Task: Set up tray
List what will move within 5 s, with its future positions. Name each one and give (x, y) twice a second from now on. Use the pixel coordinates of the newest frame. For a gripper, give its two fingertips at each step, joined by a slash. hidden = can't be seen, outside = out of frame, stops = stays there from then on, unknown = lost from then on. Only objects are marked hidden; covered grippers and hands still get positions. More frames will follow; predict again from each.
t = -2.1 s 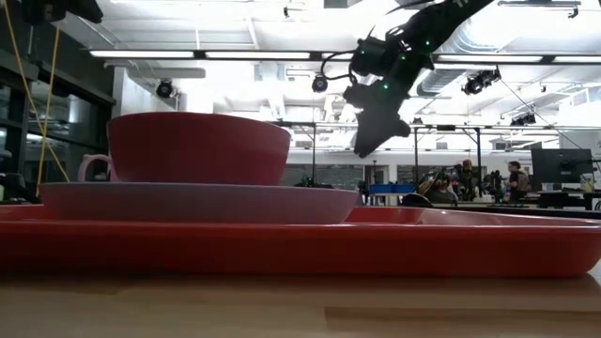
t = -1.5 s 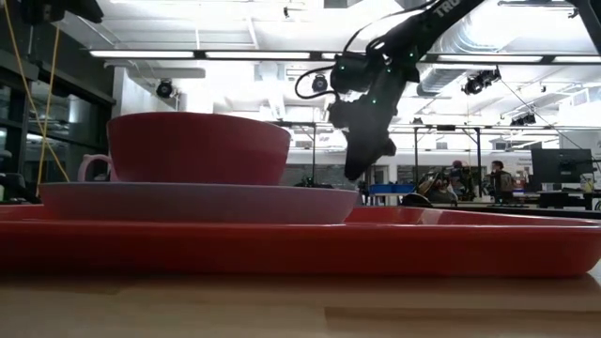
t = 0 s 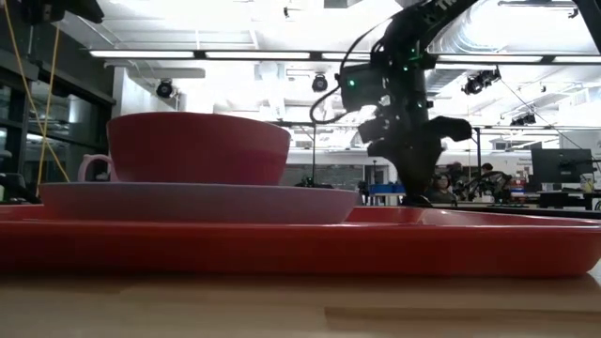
robot's left gripper: (102, 25)/(104, 18) (103, 24)/(106, 17) (104, 24)/(106, 17) (104, 25)/(106, 18) (112, 26)/(114, 20) (125, 57)/(126, 49) (122, 82)/(122, 75) (121, 84)/(122, 78) stops
robot's right gripper: (419, 198)/(412, 198) (418, 202)/(412, 201) (417, 202)/(407, 201) (405, 205)/(388, 200) (398, 219)/(382, 212) (392, 225)/(378, 218) (389, 225)/(379, 219) (382, 223)/(379, 221) (385, 222)/(385, 222) (385, 205)/(385, 205) (392, 182)/(392, 182)

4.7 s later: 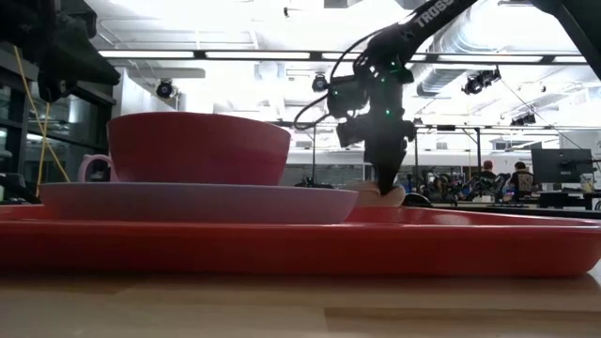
folded pink cloth napkin: (374, 199) (376, 190) (388, 186) (411, 184) (434, 186) (438, 187) (442, 200) (449, 206) (455, 210) (460, 215) (460, 217)
robot's right gripper: (384, 195)/(384, 195) (394, 180)/(394, 180) (406, 174)/(406, 174) (444, 174)/(444, 174) (485, 176)/(485, 176) (475, 174)/(475, 174) (498, 181)/(492, 184) (504, 174)/(476, 190) (477, 143)/(454, 163) (469, 176)/(448, 188) (471, 207)/(449, 216)

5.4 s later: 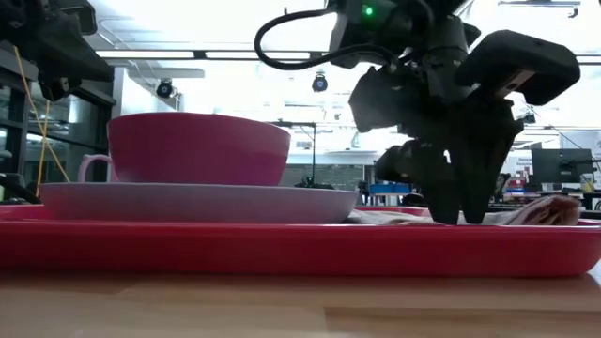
robot's left gripper: (114, 82)/(114, 75) (114, 82)/(114, 75) (114, 82)/(113, 75) (108, 82)/(107, 74) (89, 72)/(87, 62) (105, 12)/outside outside outside outside outside outside
robot's right gripper: (470, 226)/(447, 235) (458, 223)/(438, 233) (429, 194)/(414, 205) (408, 155)/(398, 161) (444, 152)/(434, 153) (434, 117)/(426, 116) (428, 81)/(425, 83) (419, 81)/(415, 81) (409, 83)/(407, 82) (408, 86)/(404, 85) (404, 84)/(400, 84)

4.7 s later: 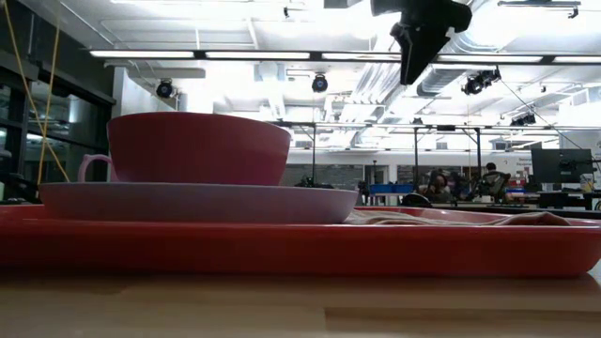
robot's right gripper: (408, 86)/(404, 85) (394, 81)/(390, 81) (394, 96)/(391, 97) (412, 92)/(411, 97) stops

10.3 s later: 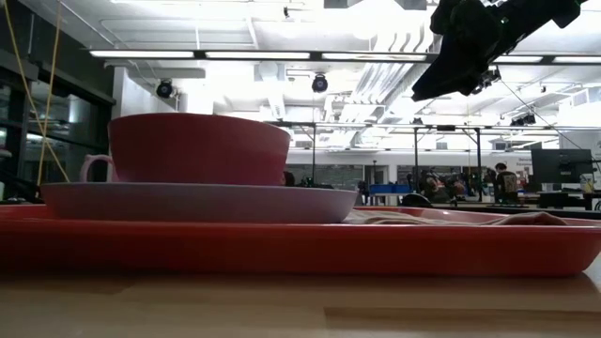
folded pink cloth napkin: (454, 223) (453, 223) (427, 221) stops
blue-gray fork: hidden hidden hidden hidden hidden (21, 37) (109, 30) (193, 28) (234, 24) (270, 24) (285, 36)
red tray: (295, 241) (295, 241) (280, 237) stops
robot's left gripper: outside outside outside outside outside outside (27, 42)/(25, 41) (171, 43)/(171, 41) (229, 35)/(229, 33) (267, 32)/(267, 30) (290, 47)/(291, 45)
robot's right gripper: (410, 91)/(410, 98) (410, 91)/(410, 98) (410, 91)/(410, 98) (410, 91)/(410, 98) (405, 82)/(405, 90) (398, 26)/(393, 40) outside outside/(361, 2) outside outside (341, 27)/(331, 24)

